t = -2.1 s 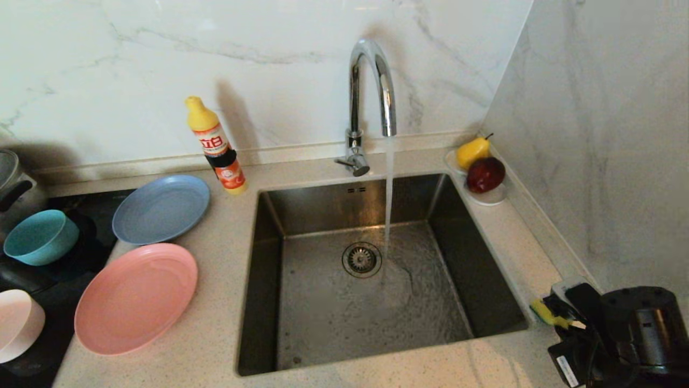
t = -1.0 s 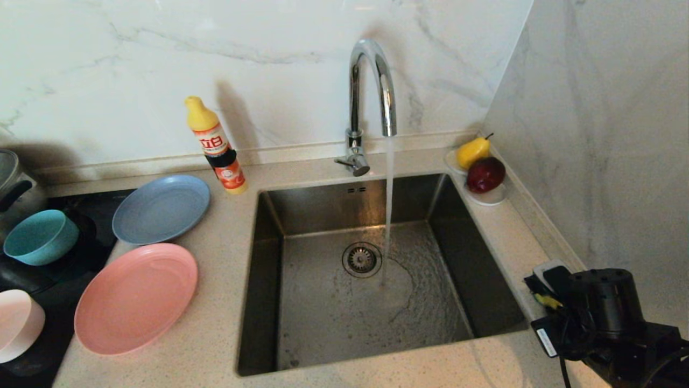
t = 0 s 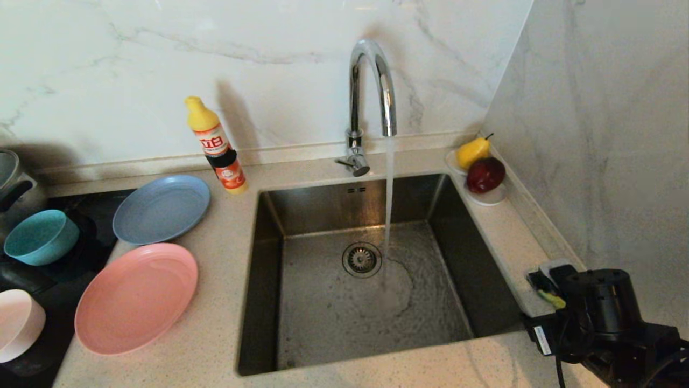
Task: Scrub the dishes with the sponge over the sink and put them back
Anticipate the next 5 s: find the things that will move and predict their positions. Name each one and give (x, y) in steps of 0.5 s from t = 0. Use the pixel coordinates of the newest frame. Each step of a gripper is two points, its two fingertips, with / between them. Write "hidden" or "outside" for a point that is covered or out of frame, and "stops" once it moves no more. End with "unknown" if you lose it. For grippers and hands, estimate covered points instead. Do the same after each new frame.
robot's right gripper: (527, 318)/(576, 307) (523, 311)/(581, 306) (517, 317)/(578, 319) (510, 316)/(570, 324) (508, 315)/(570, 321) (521, 306)/(578, 308) (555, 291)/(561, 290) (604, 346)/(604, 345) outside outside outside

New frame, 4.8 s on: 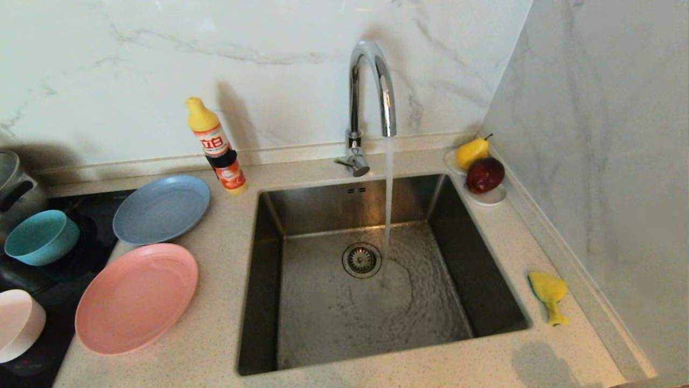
robot's left gripper: outside outside outside outside outside (203, 122)/(204, 122) (305, 190)/(306, 190) (326, 197)/(326, 197) (334, 203)/(334, 202) (340, 198)/(340, 197) (338, 175)/(339, 175)

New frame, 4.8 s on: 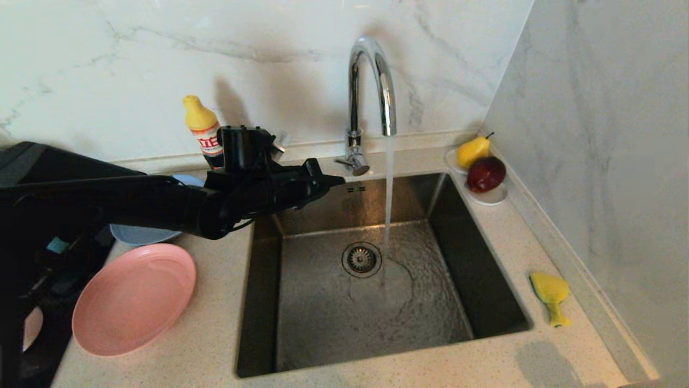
robot's left gripper: (339, 180)/(339, 180) (340, 177)/(340, 176) (340, 165)/(340, 165) (333, 160)/(333, 159) (328, 148)/(328, 147) (319, 157)/(320, 157) (292, 133)/(292, 132) (149, 103)/(150, 103) outside outside (44, 221)/(47, 220)

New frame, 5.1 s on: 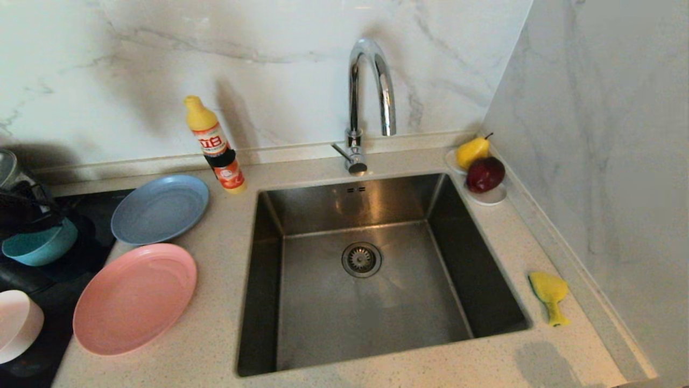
blue plate: (160, 209) (160, 209) (160, 209) (160, 209) (160, 209) (160, 209) (164, 208) (172, 204) (175, 200) (158, 193) (144, 171)
yellow dish soap bottle: (216, 147) (216, 147) (216, 147) (216, 147) (216, 147) (216, 147) (216, 147) (223, 145) (255, 149) (284, 171) (284, 171)
robot's left gripper: (47, 226)/(56, 223) (72, 249)/(106, 228) (82, 257)/(124, 230) (95, 251)/(136, 222) (108, 239)/(147, 210) (116, 236)/(153, 208) (120, 231)/(152, 207) (139, 221)/(140, 220) (132, 220)/(134, 219) (114, 213)/(114, 213) (88, 175)/(89, 174)

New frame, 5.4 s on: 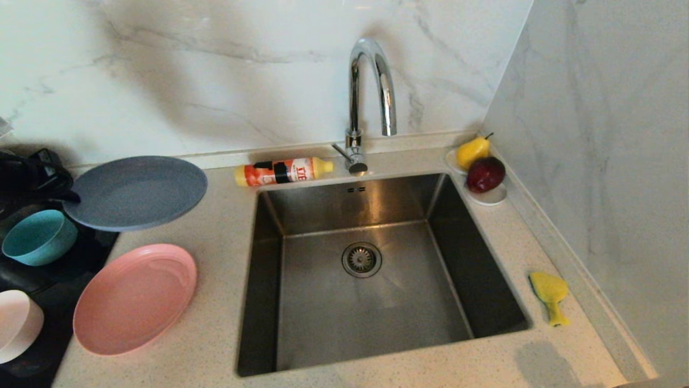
blue plate: (135, 193) (122, 264) (117, 286) (127, 287) (132, 289) stops
robot's left gripper: (74, 202)/(75, 202) (56, 274)/(57, 273) (54, 294)/(55, 294) (70, 300)/(70, 300) (76, 303)/(77, 303) (70, 306)/(91, 293) (41, 283)/(82, 257) (20, 224)/(21, 224) (27, 231)/(28, 231) (35, 253)/(35, 252) outside/(24, 278)

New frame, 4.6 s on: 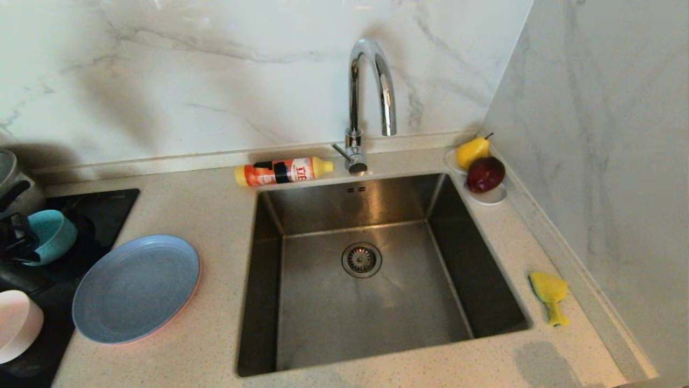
pale pink bowl: (10, 325) (10, 325) (10, 325) (10, 325) (9, 327) (5, 330) (12, 297) (65, 260) (117, 258) (125, 261) (132, 264)
robot's left gripper: (32, 259)/(32, 259) outside/(25, 281) outside/(41, 291) outside/(56, 295) (14, 323)/(49, 299) (26, 308)/(27, 307) (30, 268)/(31, 268) (102, 233)/(103, 232) (148, 240)/(149, 240) (165, 248)/(165, 248) (149, 249)/(179, 239)

